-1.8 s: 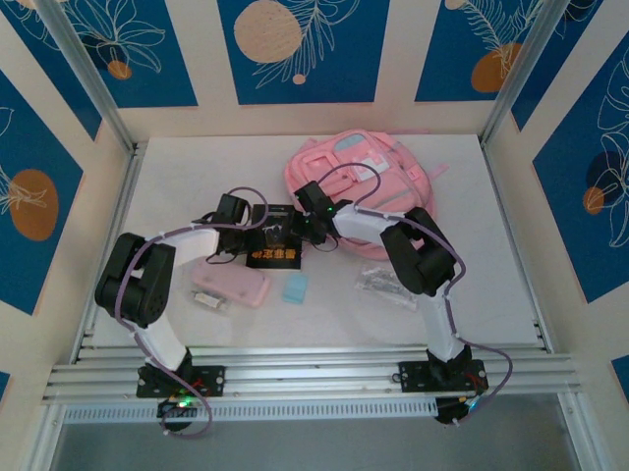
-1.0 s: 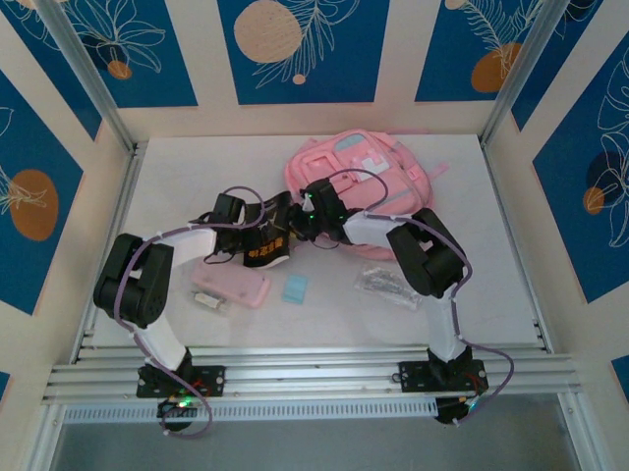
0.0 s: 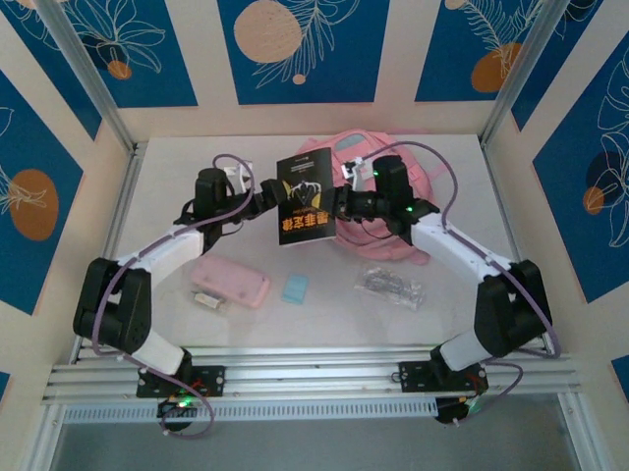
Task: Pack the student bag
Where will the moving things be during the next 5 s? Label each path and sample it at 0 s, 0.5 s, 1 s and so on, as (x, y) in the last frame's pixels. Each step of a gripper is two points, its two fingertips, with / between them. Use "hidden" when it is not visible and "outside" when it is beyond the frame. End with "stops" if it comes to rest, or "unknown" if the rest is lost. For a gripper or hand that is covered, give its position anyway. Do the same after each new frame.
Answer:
black book with orange title: (306, 197) (317, 192) (320, 193) (310, 185) (306, 182) (306, 181) (336, 181) (399, 183) (447, 187) (450, 191) (454, 195)
robot's left gripper: (272, 200)/(288, 189) (301, 187)/(303, 178) (303, 188)/(303, 188) (295, 184)/(295, 183) (293, 182)/(293, 180) (290, 180)/(291, 178) (297, 188)/(300, 175) (336, 190)/(359, 193) (359, 212)/(379, 230) (365, 221)/(370, 227) (359, 216)/(359, 216)
robot's right gripper: (313, 203)/(316, 205) (328, 199)/(330, 200) (333, 200)/(334, 201) (339, 197)/(358, 215) (331, 206)/(344, 229) (318, 200)/(325, 221) (336, 194)/(336, 197) (418, 192)/(419, 195) (454, 205)/(455, 209) (453, 210)/(453, 213) (471, 211)/(472, 215)

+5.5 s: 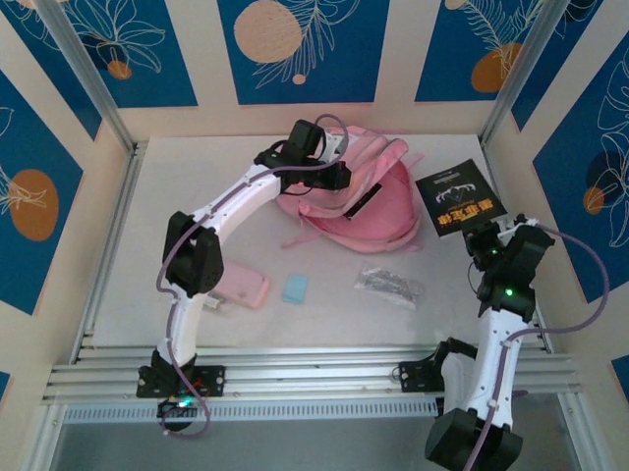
black book with orange title: (461, 198) (384, 199) (354, 195) (346, 193) hidden hidden hidden hidden hidden hidden hidden
robot's left gripper: (352, 181)/(352, 181) (352, 180)/(352, 180) (350, 179)/(350, 179) (350, 180)/(350, 180) (335, 185)/(354, 184) (276, 202)/(297, 195) (273, 220)/(292, 209) (291, 216)/(291, 216) (297, 207)/(297, 207) stops
robot's right gripper: (466, 218)/(467, 221) (392, 216)/(393, 219) (356, 191)/(357, 194) (363, 195)/(372, 207) (392, 200)/(422, 217) (351, 217)/(384, 226) (332, 232)/(367, 237) (324, 236)/(355, 240) (299, 250)/(323, 251) (306, 240)/(323, 240) (309, 238)/(310, 238)

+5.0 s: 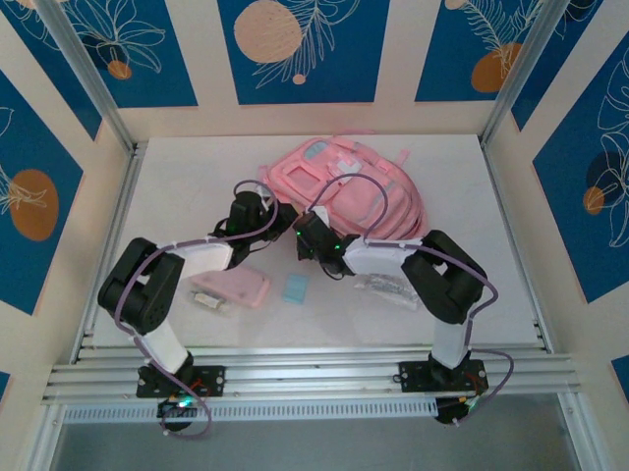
pink backpack: (347, 194) (351, 195) (352, 196) (344, 195) (337, 193) (337, 194) (334, 190) (325, 182) (319, 179) (319, 185) (320, 188)
robot's left gripper: (299, 211)/(299, 211) (296, 213)/(297, 213) (296, 193)/(296, 193) (277, 210)/(294, 194) (295, 221)/(303, 211) (303, 218)/(304, 218) (294, 204)/(295, 203) (263, 215)/(278, 200) (277, 226)/(281, 221) (278, 224)/(278, 224) (270, 222)/(270, 221)
robot's right gripper: (309, 238)/(310, 238) (333, 266)/(334, 266) (365, 268)/(366, 268) (326, 261)/(328, 261) (294, 252)/(295, 253) (342, 259)/(343, 259) (357, 245)/(358, 245) (303, 230)/(304, 231) (283, 230)/(284, 231) (326, 254)/(327, 254) (383, 230)/(384, 230)

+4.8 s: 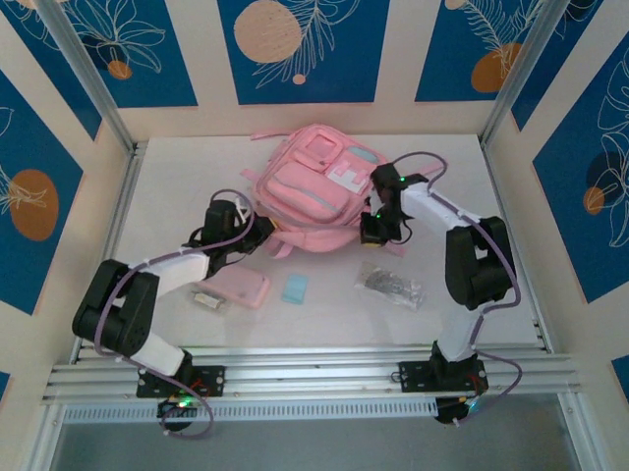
pink backpack: (319, 188) (320, 186) (323, 189) (320, 190) (319, 189) (318, 187) (318, 185) (317, 183) (312, 182) stops
robot's left gripper: (273, 225)/(274, 225) (267, 224)/(268, 223) (263, 216)/(263, 216) (261, 217)/(261, 217) (261, 221)/(261, 221) (253, 201)/(258, 199) (236, 189)/(257, 184) (293, 213)/(308, 208) (310, 228)/(323, 222) (299, 219)/(314, 217) (312, 214)/(322, 214)
robot's right gripper: (367, 244)/(368, 244) (383, 232)/(385, 233) (381, 227)/(391, 229) (360, 204)/(383, 210) (340, 207)/(362, 212) (315, 223)/(336, 227) (366, 203)/(387, 213) (377, 208)/(392, 220) (368, 219)/(369, 219) stops

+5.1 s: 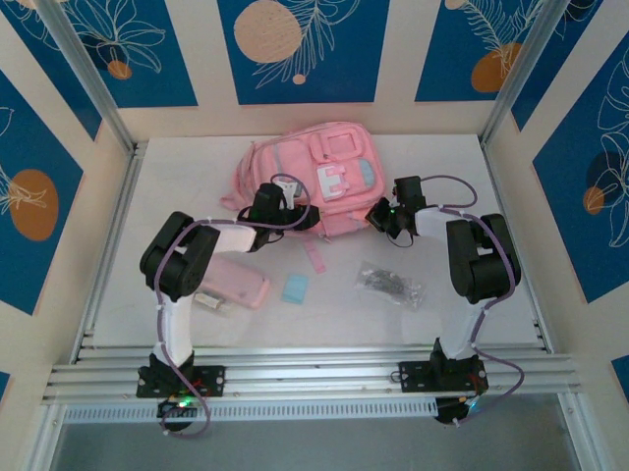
pink backpack: (309, 182) (309, 180) (311, 177) (312, 177) (312, 178) (313, 179) (323, 181) (333, 181) (338, 184) (343, 187) (346, 192)
robot's left gripper: (313, 214)/(322, 213) (313, 212)/(320, 212) (314, 208)/(322, 210) (311, 211)/(317, 213) (314, 212)/(315, 212) (308, 211)/(309, 210) (292, 221)/(293, 221) (291, 220)/(291, 220) (331, 213)/(331, 213) (335, 225)/(335, 225) (286, 213)/(286, 213)
robot's right gripper: (367, 219)/(367, 219) (366, 218)/(367, 219) (366, 217)/(367, 218) (366, 217)/(367, 218) (367, 218)/(368, 219) (368, 219)/(368, 220) (381, 217)/(381, 217) (394, 196)/(399, 200) (362, 201)/(375, 215) (350, 215)/(351, 215) (359, 222)/(360, 223)

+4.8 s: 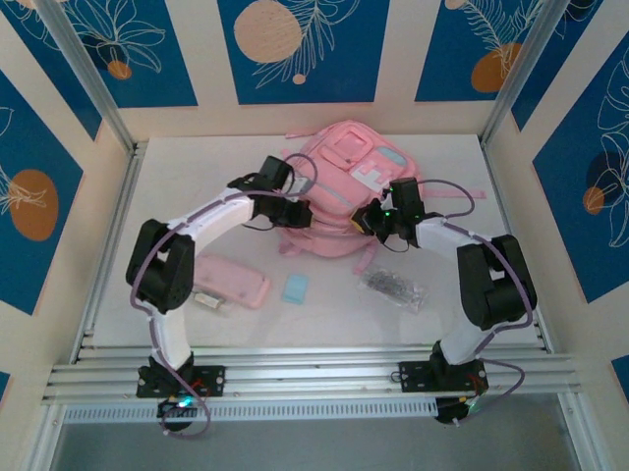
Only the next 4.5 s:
pink backpack: (346, 189) (347, 195) (345, 197) (341, 195) (337, 193) (333, 190) (329, 188) stops
robot's left gripper: (310, 222)/(310, 222) (293, 221)/(294, 221) (340, 233)/(340, 233) (351, 228)/(351, 228) (343, 239)/(343, 239) (293, 228)/(293, 228) (264, 196)/(264, 196) (247, 205)/(277, 202) (278, 219)/(302, 212) (292, 219)/(314, 212)
robot's right gripper: (353, 219)/(353, 220) (371, 216)/(372, 217) (387, 183)/(402, 195) (377, 230)/(397, 253) (374, 237)/(374, 237) (377, 233)/(377, 233) (367, 232)/(368, 232) (353, 221)/(379, 236) (387, 267)/(419, 282) (403, 292)/(430, 315)

